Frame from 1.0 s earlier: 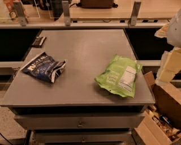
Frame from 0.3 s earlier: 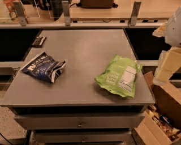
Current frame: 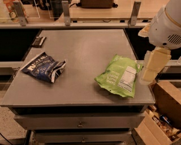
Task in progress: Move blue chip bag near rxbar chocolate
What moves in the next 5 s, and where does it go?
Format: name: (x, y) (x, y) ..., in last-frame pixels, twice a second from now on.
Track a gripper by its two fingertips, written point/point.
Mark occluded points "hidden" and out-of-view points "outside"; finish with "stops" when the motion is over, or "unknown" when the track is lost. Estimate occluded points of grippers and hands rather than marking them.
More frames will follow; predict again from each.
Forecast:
blue chip bag: (44, 68) (44, 68) (44, 68) (44, 68) (44, 68) (44, 68) (44, 68) (44, 68) (44, 68) (42, 64) (39, 62)
robot gripper: (144, 83)/(139, 34) (113, 88)/(111, 37) (81, 96)/(81, 43) (80, 95)/(80, 43) (73, 87)/(74, 41) (66, 81)/(67, 41) (62, 81)/(63, 46) (59, 82)/(60, 50) (56, 84)/(58, 53) (52, 80)/(54, 56) (50, 76)/(52, 60)

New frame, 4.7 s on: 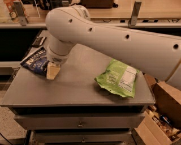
blue chip bag: (41, 62) (39, 61) (37, 60) (37, 60) (37, 60) (40, 61) (43, 58) (46, 53) (52, 45) (58, 40) (60, 38)
robot gripper: (50, 78)/(53, 57) (50, 74)/(51, 61) (49, 71)/(50, 64) (49, 71)/(50, 64) (49, 71)/(50, 64) (53, 66)/(54, 60) (55, 62)/(55, 56) (56, 56)/(57, 50) (61, 49)/(62, 43) (66, 43)/(67, 39) (68, 42)/(69, 38)

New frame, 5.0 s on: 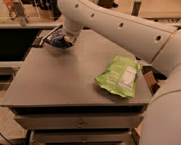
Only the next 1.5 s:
blue chip bag: (60, 38) (60, 40) (61, 42) (61, 44)
robot gripper: (68, 42)/(69, 38) (68, 45)/(69, 40) (65, 50)/(66, 38) (61, 55)/(64, 35)

